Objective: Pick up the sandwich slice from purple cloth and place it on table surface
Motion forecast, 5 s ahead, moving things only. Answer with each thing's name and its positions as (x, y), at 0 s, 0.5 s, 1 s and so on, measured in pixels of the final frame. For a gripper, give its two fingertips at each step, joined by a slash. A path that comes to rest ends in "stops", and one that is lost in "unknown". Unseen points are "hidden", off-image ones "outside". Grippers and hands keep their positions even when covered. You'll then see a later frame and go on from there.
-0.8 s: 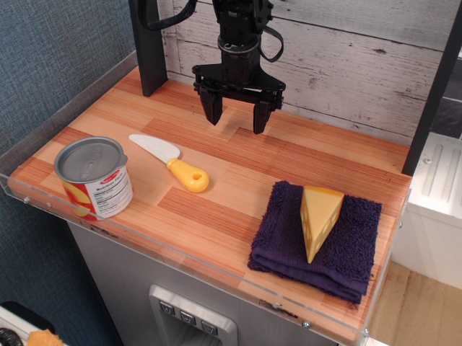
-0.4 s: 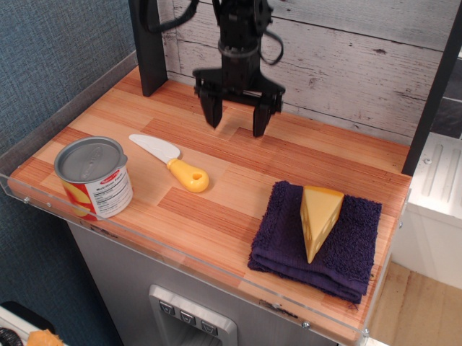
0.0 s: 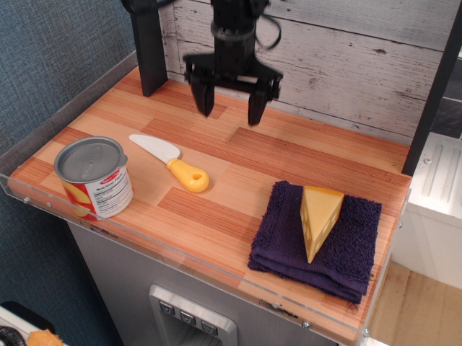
yellow cheese wedge: (319, 218) (319, 218) (319, 218) (319, 218) (319, 218) (318, 218) (312, 215) (286, 191) (239, 179) (192, 190) (177, 200)
black robot gripper: (206, 116)/(253, 125) (224, 133)/(277, 145) (241, 154)/(299, 169) (258, 180)/(318, 200) (275, 206)/(337, 231) (280, 228)/(337, 252) (290, 229)/(323, 241) (265, 205)/(299, 215) (221, 195)/(254, 200) (176, 210)/(207, 210) (161, 217)/(196, 216)

